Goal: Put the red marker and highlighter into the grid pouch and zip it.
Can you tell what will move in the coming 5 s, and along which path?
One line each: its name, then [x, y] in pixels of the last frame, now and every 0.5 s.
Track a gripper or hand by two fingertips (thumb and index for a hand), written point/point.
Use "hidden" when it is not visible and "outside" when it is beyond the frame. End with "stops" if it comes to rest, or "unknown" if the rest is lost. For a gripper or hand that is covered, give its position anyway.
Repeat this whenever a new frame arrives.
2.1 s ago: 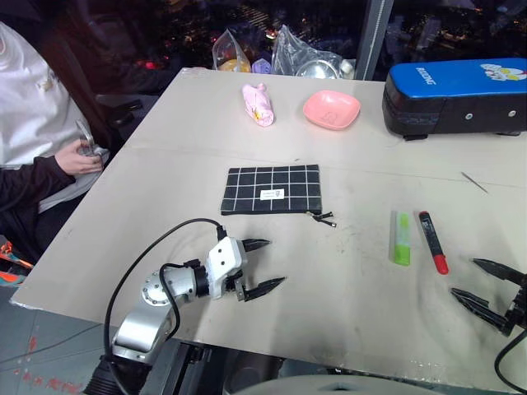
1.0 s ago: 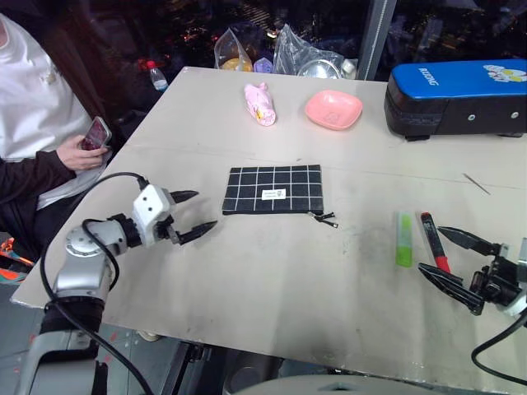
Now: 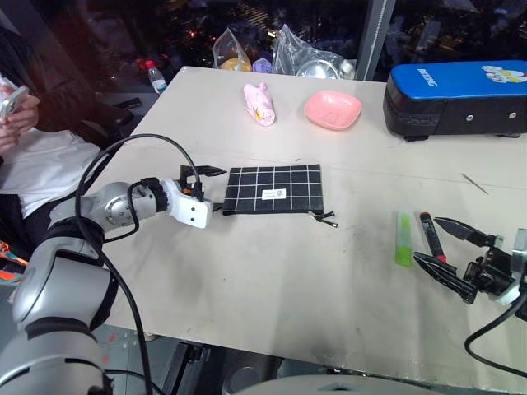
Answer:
black grid pouch: [272, 190] [272, 190] [299, 188] [306, 187] [306, 181] [312, 176] [328, 175] [331, 178] [335, 183] [340, 186] [345, 184]
left gripper: [227, 171]/[230, 204] [225, 173]/[226, 205] [265, 176]/[266, 211] [291, 174]/[290, 206] [298, 182]/[297, 198] [305, 186]/[303, 189] [311, 182]/[309, 178] [316, 185]/[314, 181] [321, 187]/[319, 183] [326, 189]/[324, 185] [330, 189]/[329, 185]
right gripper: [413, 254]/[433, 218] [413, 254]/[435, 218] [411, 251]/[432, 214] [411, 253]/[433, 216] [409, 249]/[431, 214] [395, 227]/[419, 201] [362, 178]/[390, 174] [365, 169]/[376, 166] [355, 179]/[358, 176] [339, 193]/[342, 187] [333, 201]/[338, 190]
hand on the right: [4, 88]/[15, 104] [10, 92]/[0, 109] [8, 87]/[0, 105] [8, 91]/[0, 108] [4, 91]/[0, 109] [1, 94]/[0, 111] [0, 100]/[0, 114] [0, 97]/[0, 111] [0, 96]/[0, 110] [1, 94]/[0, 109] [3, 87]/[0, 105]

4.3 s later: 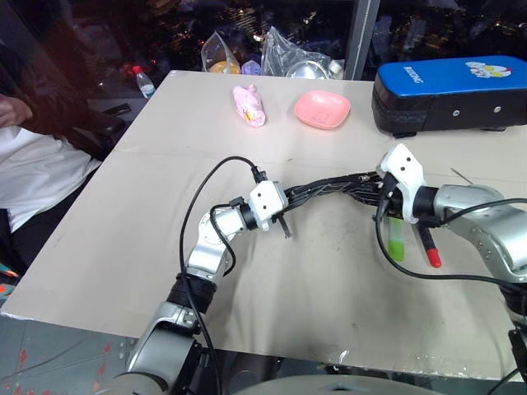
black grid pouch: [338, 187] [343, 185] [348, 183] [352, 181] [354, 183] [344, 190] [337, 180] [345, 175] [355, 178] [358, 177] [364, 179]
green highlighter: [402, 239] [402, 239] [402, 239] [402, 239] [402, 239] [402, 239] [402, 239] [402, 239] [412, 226] [444, 177] [414, 180]
left gripper: [324, 188]/[323, 184] [329, 189]/[327, 185] [333, 190]/[331, 186] [336, 190]/[334, 186] [335, 191]/[333, 187] [332, 194]/[331, 190] [323, 187]/[322, 183] [333, 183]/[331, 179] [340, 187]/[338, 183] [343, 185]/[342, 181] [347, 187]/[346, 183]
right gripper: [342, 189]/[344, 186] [336, 198]/[340, 189] [330, 206]/[335, 191] [340, 196]/[348, 180] [363, 181]/[369, 174] [342, 197]/[347, 187] [362, 194]/[386, 163] [397, 247]/[436, 241] [401, 243]/[429, 237] [446, 200]/[467, 188] [414, 197]/[434, 181]
hand on the right: [0, 96]/[0, 110] [2, 90]/[0, 107] [5, 83]/[0, 103] [4, 79]/[0, 101] [2, 81]/[0, 101] [2, 81]/[0, 100] [15, 71]/[0, 96] [8, 76]/[0, 99] stops

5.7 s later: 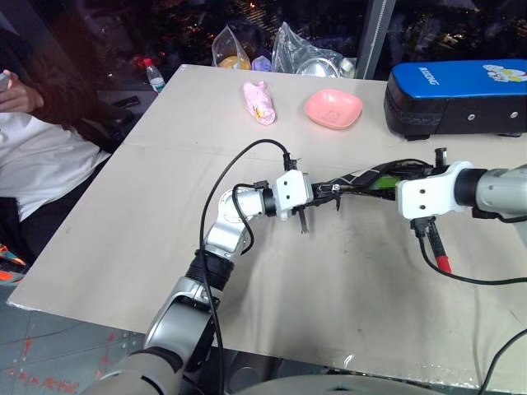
black grid pouch: [371, 182] [370, 183] [368, 184] [369, 184] [372, 185] [375, 185] [377, 186] [382, 189] [385, 189] [383, 182] [384, 175]
red-capped marker: [433, 243] [433, 243] [433, 243] [447, 220] [444, 182] [401, 181] hidden hidden hidden hidden hidden
left gripper: [352, 188]/[352, 184] [351, 188]/[350, 184] [349, 188]/[349, 184] [351, 187]/[350, 183] [354, 188]/[353, 184] [358, 188]/[357, 184] [360, 188]/[359, 184] [362, 188]/[361, 184] [364, 187]/[363, 183] [361, 183]/[360, 179] [357, 180]/[356, 176]
right gripper: [368, 193]/[387, 170] [388, 220]/[411, 205] [417, 253]/[447, 248] [452, 244]/[466, 237] [467, 194]/[473, 184] [417, 187]/[416, 170] [391, 188]/[405, 154] [384, 192]/[419, 146] [345, 211]/[375, 197] [327, 199]/[345, 190] [340, 189]/[345, 186]

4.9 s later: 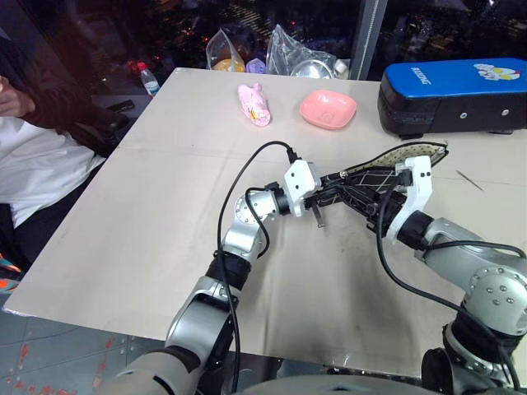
black grid pouch: [382, 174] [391, 177] [394, 177] [381, 181] [367, 188] [368, 188] stops
left gripper: [356, 179]/[355, 175] [362, 182]/[361, 178] [363, 182]/[362, 178] [355, 185]/[354, 181] [347, 192]/[346, 187] stops
right gripper: [338, 188]/[343, 186] [345, 191]/[350, 188] [347, 192]/[351, 189] [340, 183]/[344, 180] [338, 179]/[343, 174] [351, 191]/[356, 185] [347, 194]/[355, 187] [324, 196]/[339, 188] [334, 192]/[346, 186] [361, 186]/[369, 181] [387, 181]/[392, 177]
hand on the left: outside outside outside outside [53, 126]/[69, 131] [60, 135]/[74, 141] [61, 136]/[74, 142] [62, 138]/[73, 144] [62, 147]/[72, 153] [62, 158]/[69, 164] [62, 170]/[66, 176]
hand on the right: [2, 77]/[0, 98] [2, 77]/[0, 98] [2, 80]/[5, 99] [66, 82]/[69, 94] [159, 79]/[153, 86] outside outside outside outside outside [66, 174]/[80, 181]

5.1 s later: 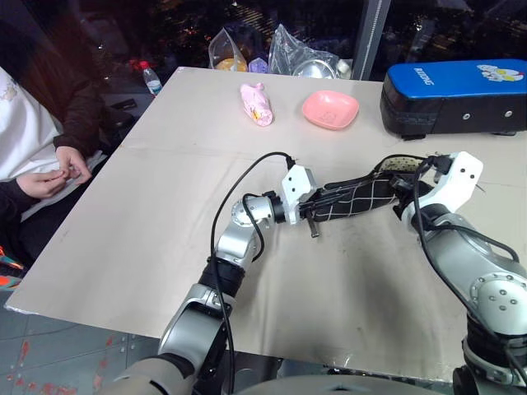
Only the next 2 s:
black grid pouch: [371, 190] [372, 193] [364, 191] [351, 191] [338, 190]
left gripper: [350, 193]/[349, 188] [350, 193]/[349, 188] [334, 195]/[336, 198] [308, 199]/[316, 214] [282, 204]/[296, 230]
right gripper: [392, 179]/[396, 176] [439, 173]/[443, 169] [441, 188]/[451, 180] [433, 215]/[451, 201] [424, 242]/[451, 223]
hand on the left: [63, 172]/[66, 179] [63, 173]/[64, 180] [64, 177]/[66, 183] [66, 182]/[69, 187] [67, 187]/[73, 192]
hand on the right: [66, 174]/[80, 181] [65, 174]/[78, 182] [68, 175]/[80, 182] [74, 176]/[84, 180] [79, 177]/[87, 179]

